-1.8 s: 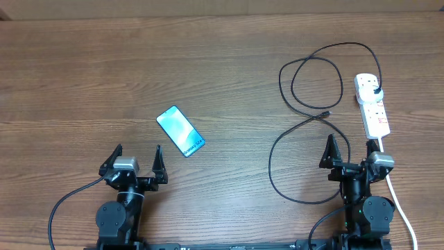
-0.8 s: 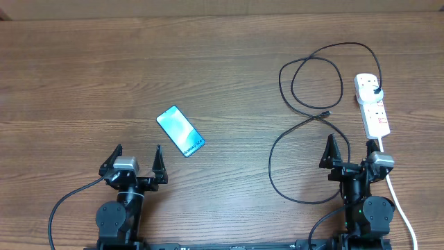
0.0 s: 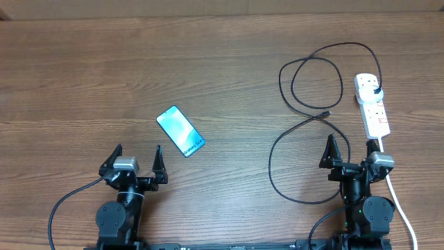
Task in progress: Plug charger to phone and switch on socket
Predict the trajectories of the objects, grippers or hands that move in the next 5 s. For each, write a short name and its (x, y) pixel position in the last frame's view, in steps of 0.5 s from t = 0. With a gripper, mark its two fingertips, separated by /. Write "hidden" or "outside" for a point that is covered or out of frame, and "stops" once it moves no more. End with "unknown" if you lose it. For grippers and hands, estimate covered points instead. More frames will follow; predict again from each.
robot's left gripper: (121, 147)/(158, 147) (118, 146)/(156, 146) (125, 146)/(162, 150) (123, 121)/(162, 123) (147, 109)/(181, 105) (157, 123)/(188, 108) (156, 126)/(185, 106) (161, 135)/(188, 116) (165, 138)/(191, 120) (167, 138)/(193, 121) (170, 138)/(195, 121)

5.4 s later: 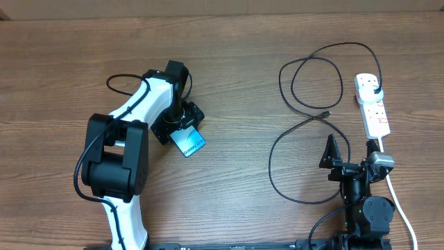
smartphone with blue screen: (180, 131) (180, 131) (180, 131) (181, 132) (182, 132) (191, 129) (211, 130) (226, 129) (232, 129) (236, 124) (240, 117)
robot's left gripper: (170, 143)/(196, 126) (171, 143)/(196, 125) (172, 141)/(194, 125) (173, 140)/(192, 125) (171, 142)/(191, 130) (181, 136)/(203, 126) (204, 138)/(225, 126) (221, 139)/(237, 123) (227, 139)/(241, 121) (233, 134)/(243, 113) (238, 128)/(244, 105)
robot's right gripper: (332, 136)/(369, 140) (332, 136)/(369, 140) (332, 136)/(369, 140) (332, 136)/(369, 140) (332, 136)/(369, 140) (332, 136)/(369, 140) (332, 136)/(369, 140) (332, 136)/(369, 140) (332, 136)/(369, 140) (332, 136)/(368, 140) (306, 146)/(317, 145)

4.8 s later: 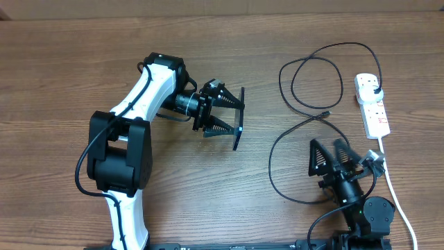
smartphone with blue screen: (239, 119) (240, 115) (241, 113) (241, 113) (241, 113) (241, 113) (241, 113) (239, 113) (233, 113) (230, 113) (273, 113)
robot's left gripper: (236, 130)/(244, 107) (238, 126)/(244, 103) (239, 124)/(244, 101) (239, 124)/(244, 101) (239, 125)/(245, 101) (239, 125)/(245, 101) (239, 124)/(245, 100) (238, 124)/(243, 100) (236, 123)/(241, 98) (222, 118)/(226, 88) (161, 100)/(162, 73)
robot's right gripper: (314, 140)/(337, 140) (301, 150)/(311, 149) (304, 140)/(324, 144) (247, 143)/(277, 138) (220, 146)/(258, 139) (216, 132)/(255, 129) (219, 120)/(248, 118) (223, 122)/(240, 120) (234, 120)/(237, 120) (232, 120)/(233, 120) (279, 120)/(279, 120)

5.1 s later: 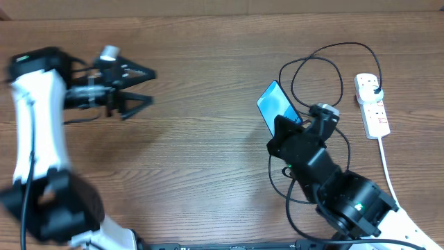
smartphone with blue screen: (280, 113) (258, 118) (233, 117) (227, 119) (221, 121) (214, 125) (207, 134) (201, 143) (197, 150) (208, 146) (212, 146)
robot's left gripper: (150, 100)/(153, 75) (95, 149)/(129, 135) (125, 158)/(140, 134) (170, 148)/(168, 120) (204, 135)/(204, 105) (206, 130)/(205, 109) (205, 120)/(204, 117) (204, 120)/(204, 119) (191, 146)/(192, 146) (211, 138)/(211, 137) (215, 140)/(215, 140)
robot's right gripper: (280, 120)/(281, 120) (242, 115)/(242, 115) (232, 118)/(232, 118) (230, 120)/(230, 120) (225, 121)/(225, 121) (214, 129)/(214, 129) (208, 129)/(208, 130) (210, 130)/(215, 142) (252, 120)/(273, 138) (299, 112)/(317, 133) (302, 118)/(308, 123)

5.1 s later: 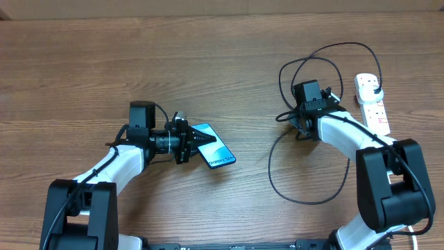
smartphone with blue screen: (212, 146) (204, 140) (197, 135) stops
black charger cable: (320, 115) (320, 119) (317, 124) (312, 129) (307, 132) (303, 134) stops
robot's left gripper: (215, 140)/(215, 140) (211, 134)/(211, 134) (202, 129)/(202, 128) stops
robot's right gripper: (304, 120)/(306, 121) (281, 131)/(281, 131) (272, 163)/(272, 163) (235, 207)/(235, 207) (218, 202)/(218, 202) (218, 198)/(218, 198) (218, 195)/(218, 195) stops

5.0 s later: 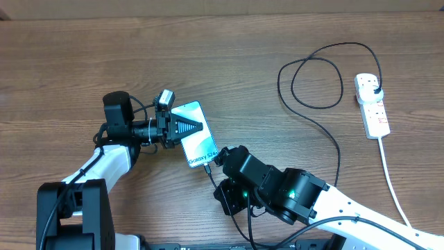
smartphone with blue screen: (195, 134) (196, 134) (197, 135) (197, 134) (196, 133) (195, 133) (196, 132) (197, 131) (200, 130) (206, 123) (212, 115)
robot's left gripper: (202, 127)/(202, 127) (202, 125)/(201, 125) (205, 128)/(205, 128) (205, 127)/(205, 127) (205, 127)/(205, 127) (203, 127)/(203, 127) (206, 126)/(206, 126) (207, 126)/(207, 125) (209, 127)/(209, 127) (213, 127)/(213, 127) (218, 111)/(218, 111)
robot's right gripper: (218, 194)/(218, 194) (210, 190)/(210, 190) (208, 183)/(219, 178) (210, 179)/(217, 176) (210, 175)/(211, 175) (207, 174)/(207, 174) (209, 172)/(209, 172) (207, 172)/(207, 172) (203, 170)/(209, 167) (200, 161)/(230, 146) (244, 151)/(282, 140)

